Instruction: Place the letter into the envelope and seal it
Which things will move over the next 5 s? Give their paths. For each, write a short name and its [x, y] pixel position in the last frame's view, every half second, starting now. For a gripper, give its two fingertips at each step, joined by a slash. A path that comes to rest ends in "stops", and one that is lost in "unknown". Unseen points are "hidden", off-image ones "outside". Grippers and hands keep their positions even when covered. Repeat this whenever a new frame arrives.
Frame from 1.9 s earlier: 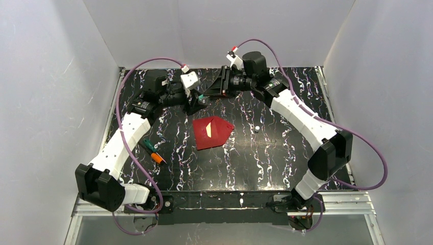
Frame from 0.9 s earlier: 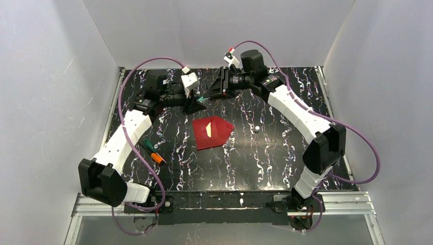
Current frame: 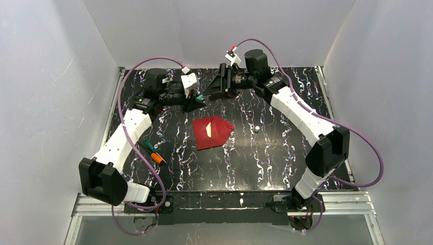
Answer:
green and white glue stick: [200, 97] [198, 95] [198, 94] [198, 94] [199, 94] [205, 98] [216, 110] [209, 130] hidden [208, 133] [208, 132]
robot's left gripper: [205, 101]/[206, 104] [205, 97]/[206, 99] [204, 96]/[205, 99] [205, 97]/[206, 99] [204, 94]/[205, 97] [193, 87]/[205, 102] [187, 103]/[194, 103] [199, 127]/[199, 127] stops
robot's right gripper: [203, 93]/[209, 96] [200, 92]/[204, 95] [199, 91]/[202, 93] [198, 91]/[201, 92] [198, 90]/[200, 91] [205, 96]/[208, 96] [215, 110]/[219, 109] [205, 134]/[210, 133] [202, 132]/[207, 132] stops

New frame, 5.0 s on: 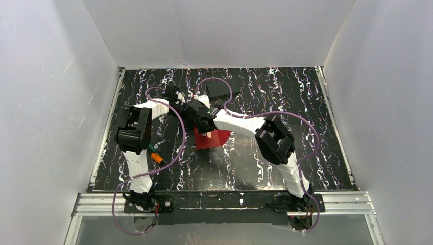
green and white glue stick: [208, 132] hidden hidden [204, 132] hidden [202, 131] [202, 133] [202, 132] hidden hidden [224, 119]
robot's left gripper: [198, 125]/[198, 125] [199, 125]/[199, 125] [199, 124]/[199, 124] [199, 124]/[199, 124] [201, 122]/[201, 122] [200, 122]/[200, 122] [200, 122]/[200, 122] [201, 122]/[201, 122] [201, 121]/[201, 121] [201, 121]/[201, 121] [197, 117]/[203, 111]
robot's right gripper: [203, 130]/[207, 129] [201, 124]/[205, 123] [200, 130]/[205, 129] [201, 132]/[205, 131] [202, 125]/[206, 124] [200, 126]/[204, 125] [200, 133]/[204, 132] [201, 131]/[205, 130] [204, 124]/[208, 123] [207, 122]/[212, 122] [222, 120]/[226, 121]

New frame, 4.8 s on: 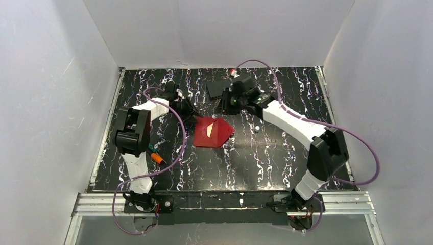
green and white glue stick: [217, 112] [239, 133] [254, 138] [260, 137] [259, 133] [256, 128] hidden hidden hidden hidden [256, 128]
robot's left gripper: [199, 121]/[203, 117] [189, 123]/[198, 116] [188, 127]/[198, 120] [189, 127]/[199, 121] [189, 126]/[199, 119] [192, 125]/[196, 122] [194, 134]/[194, 134] [196, 139]/[196, 139] stops
robot's right gripper: [215, 112]/[219, 112] [236, 135]/[239, 137] [252, 133]/[253, 137] [258, 136]/[259, 140] [259, 132]/[262, 141] [259, 125]/[263, 131] [242, 134]/[243, 135] [235, 134]/[236, 135] [223, 129]/[225, 131] [213, 128]/[217, 131] [207, 129]/[211, 130]

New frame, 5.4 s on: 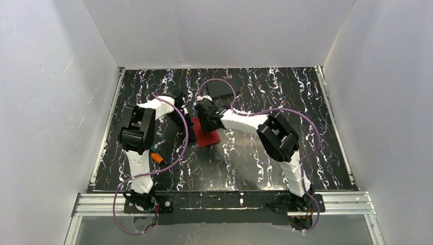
red envelope: [206, 131] [206, 131] [206, 131] [206, 131] [205, 131] [202, 133] [201, 134] [202, 135] [202, 135] [198, 135] [193, 135]
robot's left gripper: [196, 140]/[196, 140] [193, 125]/[193, 125] stops
robot's right gripper: [206, 131]/[211, 129] [206, 131]/[211, 129] [206, 131]/[207, 131] [203, 129]/[206, 128] [202, 129]/[204, 129] [198, 134]/[200, 132] [201, 139]/[203, 137] [200, 139]/[203, 137] [200, 139]/[203, 137] [200, 137]/[201, 137] [194, 137]/[197, 136]

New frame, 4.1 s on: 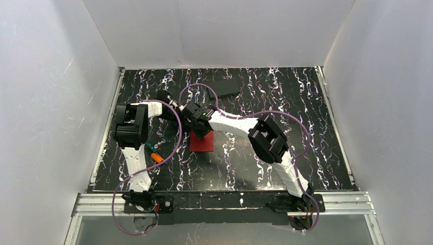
red envelope: [202, 135] [197, 135] [192, 135] [188, 135] [194, 136] [197, 136] stops
robot's left gripper: [196, 126]/[196, 126] [196, 126]/[196, 126] [196, 126]/[196, 126] [194, 125]/[194, 125] [183, 123]/[185, 121] [197, 151]/[197, 151] [198, 150]/[198, 150] [198, 150]/[198, 150] [197, 149]/[197, 149] [198, 136]/[198, 136] [178, 115]/[191, 107]
robot's right gripper: [200, 139]/[203, 137] [201, 137]/[201, 136] [189, 136]/[191, 134] [187, 134]/[189, 133] [196, 136]/[198, 135] [196, 135]/[199, 134] [197, 133]/[200, 132] [196, 130]/[197, 130] [197, 129]/[197, 129] [208, 116]/[210, 116] [253, 111]/[267, 113]

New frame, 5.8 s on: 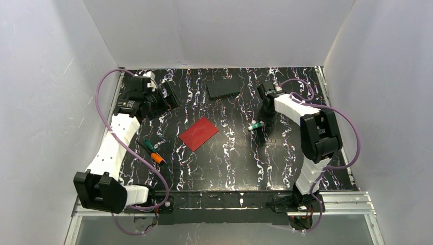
green and white glue stick: [255, 126] [255, 126] [252, 123] [237, 118] [219, 114] [216, 111] [212, 110] [208, 111] [209, 111] [211, 109] [211, 107]
robot's left gripper: [165, 112]/[181, 103] [166, 113]/[182, 104] [171, 112]/[186, 104] [208, 112]/[215, 105] [220, 115]/[223, 112] [220, 114]/[221, 113] [212, 113]/[213, 114] [211, 112]/[212, 113] [212, 113]/[213, 114] [214, 112]/[214, 113] [212, 102]/[213, 103]
robot's right gripper: [260, 122]/[267, 126] [258, 123]/[264, 127] [258, 121]/[261, 123] [235, 105]/[238, 106] [218, 102]/[221, 102] [214, 98]/[222, 101] [208, 98]/[220, 101] [208, 101]/[212, 103] [208, 103]/[212, 102] [207, 101]/[208, 98] [201, 85]/[210, 82]

